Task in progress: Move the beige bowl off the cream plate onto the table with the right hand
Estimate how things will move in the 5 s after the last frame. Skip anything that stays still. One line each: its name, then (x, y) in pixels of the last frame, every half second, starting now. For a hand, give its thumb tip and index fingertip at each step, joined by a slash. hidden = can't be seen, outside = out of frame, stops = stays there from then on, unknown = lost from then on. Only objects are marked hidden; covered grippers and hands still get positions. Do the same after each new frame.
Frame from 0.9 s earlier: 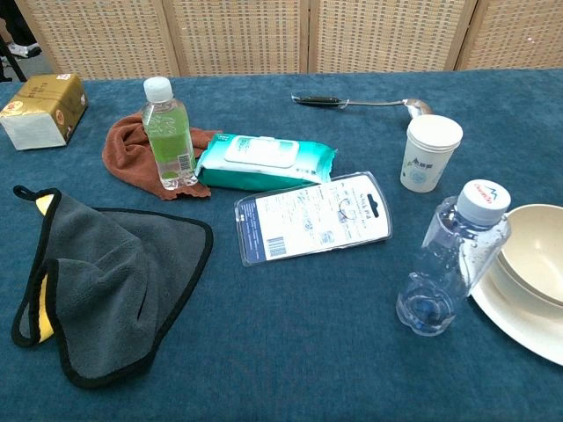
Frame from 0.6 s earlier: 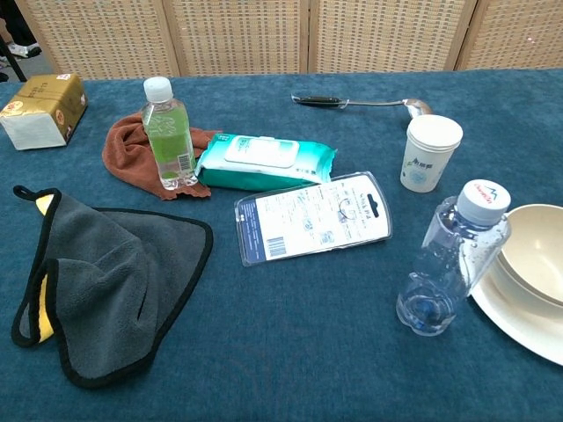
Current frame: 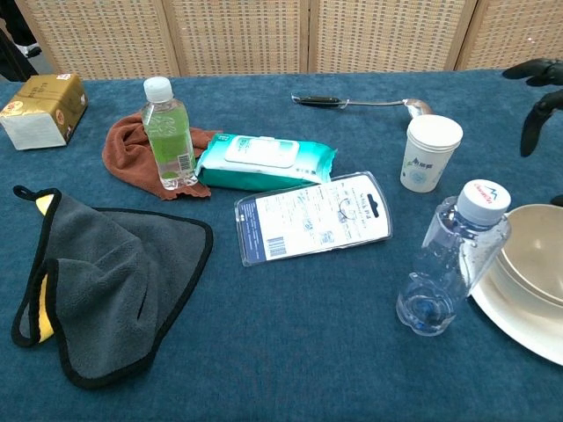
beige bowl: (552, 257) (552, 257) (552, 257) (551, 258) (551, 263) (548, 249) (549, 193) (550, 132) (560, 144) (556, 164) (554, 169)
right robot hand: (552, 201)/(525, 155) (505, 198)/(476, 181) (520, 211)/(502, 193) (519, 220)/(506, 202) (515, 224)/(512, 218) (512, 203)/(510, 197) (529, 138)/(528, 131) (540, 83)/(541, 77) (559, 107)/(559, 99) (554, 143)/(538, 113) outside

